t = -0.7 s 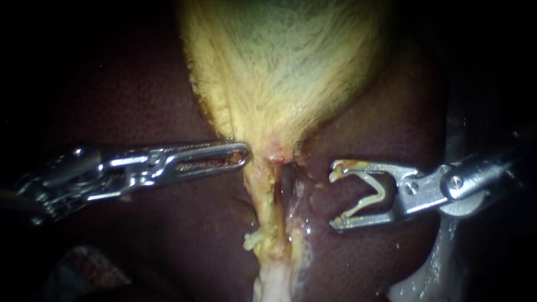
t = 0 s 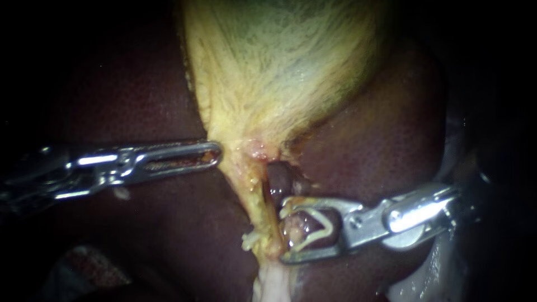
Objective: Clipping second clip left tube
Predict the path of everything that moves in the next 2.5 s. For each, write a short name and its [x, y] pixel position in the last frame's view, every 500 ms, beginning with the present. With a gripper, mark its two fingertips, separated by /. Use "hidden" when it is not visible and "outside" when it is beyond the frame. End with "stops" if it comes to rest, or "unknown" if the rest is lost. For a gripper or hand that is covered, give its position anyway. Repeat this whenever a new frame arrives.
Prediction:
white surgical clip: [308, 228] [272, 227] [269, 223] [253, 236] [246, 241] [248, 240]
yellow cystic duct: [256, 206] [240, 202] stops
left gripper: [220, 150]/[220, 157] [204, 154]/[204, 162] [205, 161]/[205, 168] [206, 163]/[206, 170] stops
right gripper: [284, 202]/[281, 259] [248, 205]/[248, 258] [250, 199]/[245, 249] [241, 213]/[230, 263] [224, 223]/[222, 264] [227, 233]/[225, 252]

